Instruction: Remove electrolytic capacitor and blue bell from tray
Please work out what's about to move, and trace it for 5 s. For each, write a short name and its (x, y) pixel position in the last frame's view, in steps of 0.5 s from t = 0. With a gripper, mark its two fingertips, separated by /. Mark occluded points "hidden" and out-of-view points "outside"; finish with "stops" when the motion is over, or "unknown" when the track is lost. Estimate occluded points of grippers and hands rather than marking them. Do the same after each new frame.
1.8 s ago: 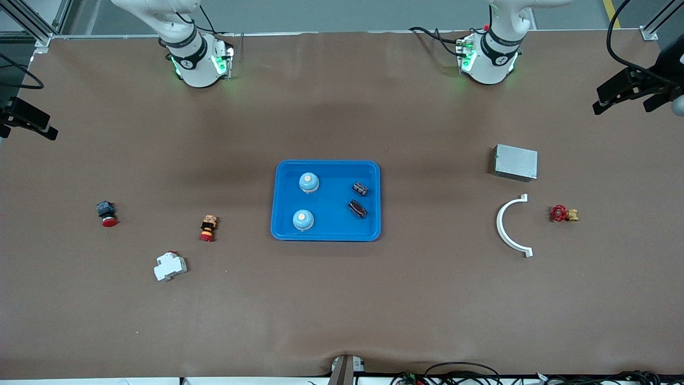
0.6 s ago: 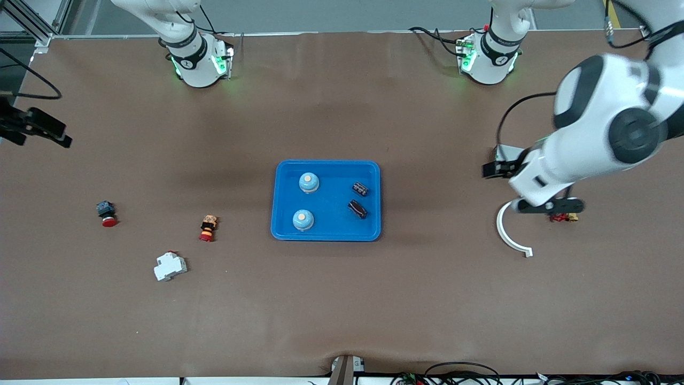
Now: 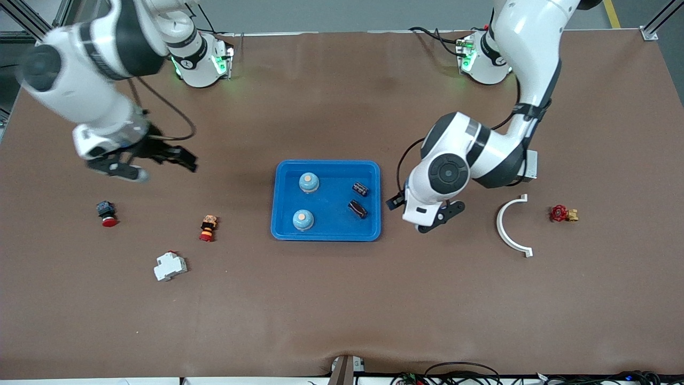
light blue bell: (309, 182) (309, 182) (309, 182) (309, 182) (309, 182) (309, 182) (300, 184) (249, 191) (169, 194) (136, 197) (140, 203)
dark brown electrolytic capacitor: (357, 209) (357, 209) (357, 209) (357, 209) (360, 214) (403, 220) (470, 222) (518, 221) (529, 224) (529, 226) hidden
robot's left gripper: (397, 201)/(423, 186) (365, 214)/(381, 192) (353, 215)/(362, 199) (355, 216)/(362, 205) (357, 220)/(362, 213) (395, 226)/(399, 218) (476, 229)/(481, 221) (524, 225)/(530, 218) (532, 229)/(538, 223) (531, 233)/(542, 220) (532, 239)/(552, 217)
robot's right gripper: (162, 161)/(192, 169) (236, 155)/(262, 168) (274, 162)/(297, 175) (292, 172)/(315, 185) (296, 178)/(319, 191) (301, 181)/(315, 189) (300, 181)/(314, 190) (235, 186)/(254, 194) (148, 198)/(168, 200) (120, 202)/(139, 201) (128, 209)/(146, 208)

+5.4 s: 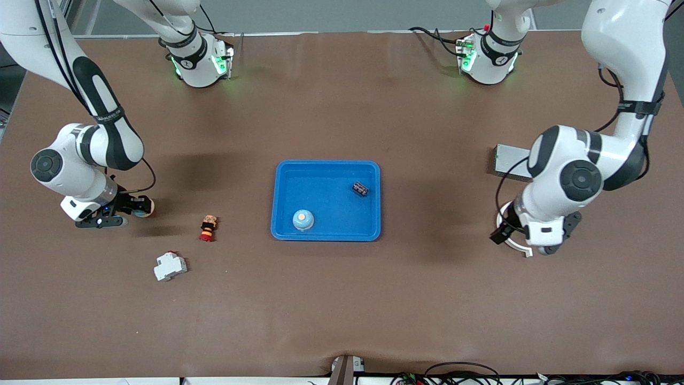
light blue bell: (142, 207) (154, 211) stops
robot's left gripper: (494, 235)/(513, 212) (444, 226)/(462, 202) (429, 225)/(445, 200) (418, 224)/(434, 199) (416, 224)/(432, 199) (399, 222)/(415, 197) (387, 223)/(400, 199) (375, 217)/(388, 193) (357, 205)/(368, 183) (359, 196)/(363, 187) (361, 202)/(365, 194)
robot's right gripper: (130, 212)/(148, 210) (143, 214)/(160, 213) (146, 216)/(163, 215) (144, 217)/(164, 215) (124, 204)/(155, 206) (205, 188)/(233, 197) (262, 190)/(287, 202) (291, 198)/(315, 213) (297, 202)/(321, 216) (291, 207)/(315, 220) (290, 209)/(314, 222)

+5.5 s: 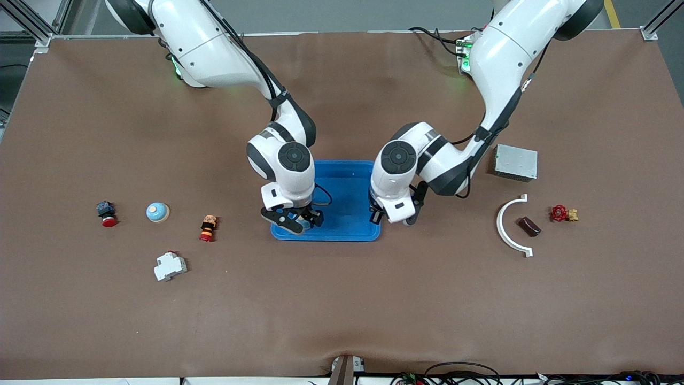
light blue bell: (303, 220) (303, 220) (303, 220) (302, 220) (284, 221) (213, 230) (143, 239) (112, 247) (106, 254) stops
black electrolytic capacitor: hidden (404, 223) (442, 229) (490, 230) (516, 230) (516, 230) (516, 230) (525, 230) (539, 231) (559, 234) (561, 243)
robot's left gripper: (378, 215)/(381, 206) (404, 227)/(408, 218) (442, 235)/(447, 226) (492, 231)/(498, 222) (518, 231)/(525, 223) (523, 231)/(530, 223) (516, 230)/(524, 223) (518, 230)/(526, 223) (535, 234)/(543, 228) (557, 239)/(567, 234) (559, 250)/(569, 245)
robot's right gripper: (287, 213)/(312, 225) (286, 215)/(309, 226) (287, 216)/(310, 227) (292, 218)/(308, 226) (281, 213)/(297, 223) (197, 224)/(220, 228) (124, 240)/(147, 238) (83, 259)/(105, 253) (92, 261)/(112, 255) (94, 264)/(114, 258) (98, 266)/(116, 259)

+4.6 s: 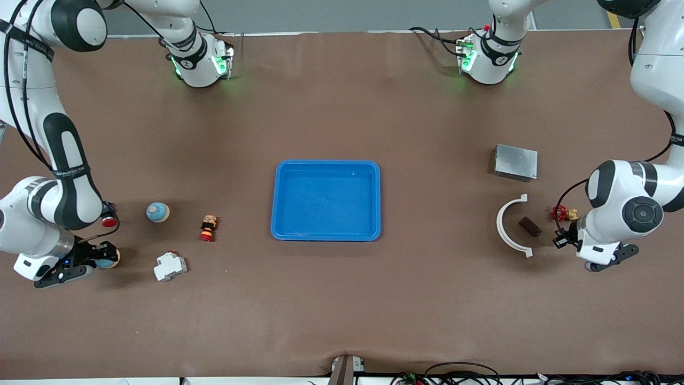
black electrolytic capacitor: (563, 234) (561, 245) stops
robot's left gripper: (560, 239)/(570, 235) (559, 252)/(572, 246) (561, 262)/(593, 254) (587, 224)/(626, 214) (615, 188)/(665, 182) (583, 158)/(633, 155) (568, 124)/(614, 123) (557, 117)/(602, 115) (561, 110)/(607, 108) (555, 121)/(601, 119) (549, 127)/(594, 126)
robot's right gripper: (95, 265)/(115, 259) (98, 266)/(116, 259) (96, 268)/(114, 261) (95, 270)/(114, 263) (88, 272)/(117, 261) (91, 262)/(119, 255) (120, 234)/(154, 235) (91, 201)/(130, 205) (42, 183)/(85, 185) (27, 164)/(71, 164) (29, 147)/(75, 145)

